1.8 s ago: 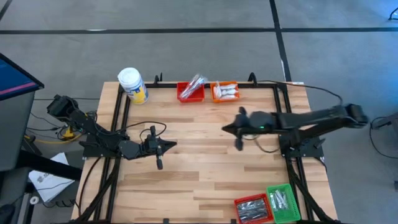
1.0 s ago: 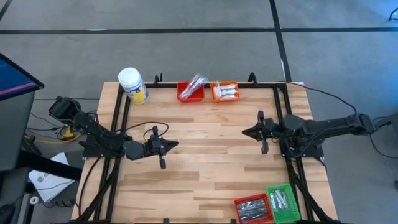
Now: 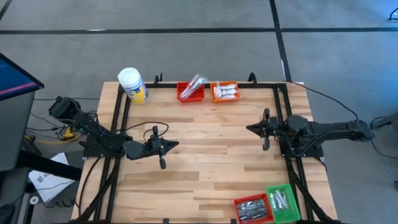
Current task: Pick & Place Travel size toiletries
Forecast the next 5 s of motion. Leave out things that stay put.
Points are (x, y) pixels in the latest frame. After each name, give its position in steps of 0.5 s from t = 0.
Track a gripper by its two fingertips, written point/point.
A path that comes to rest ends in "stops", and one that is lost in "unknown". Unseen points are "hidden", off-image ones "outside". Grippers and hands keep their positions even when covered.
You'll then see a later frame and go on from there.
robot's left gripper: (179, 143)/(179, 143) (179, 143)/(179, 143) (180, 149)/(180, 149) (164, 143)/(164, 143) (156, 143)/(156, 143) (152, 144)/(152, 144) (155, 138)/(155, 138) (158, 136)/(158, 137) (161, 140)/(161, 140) stops

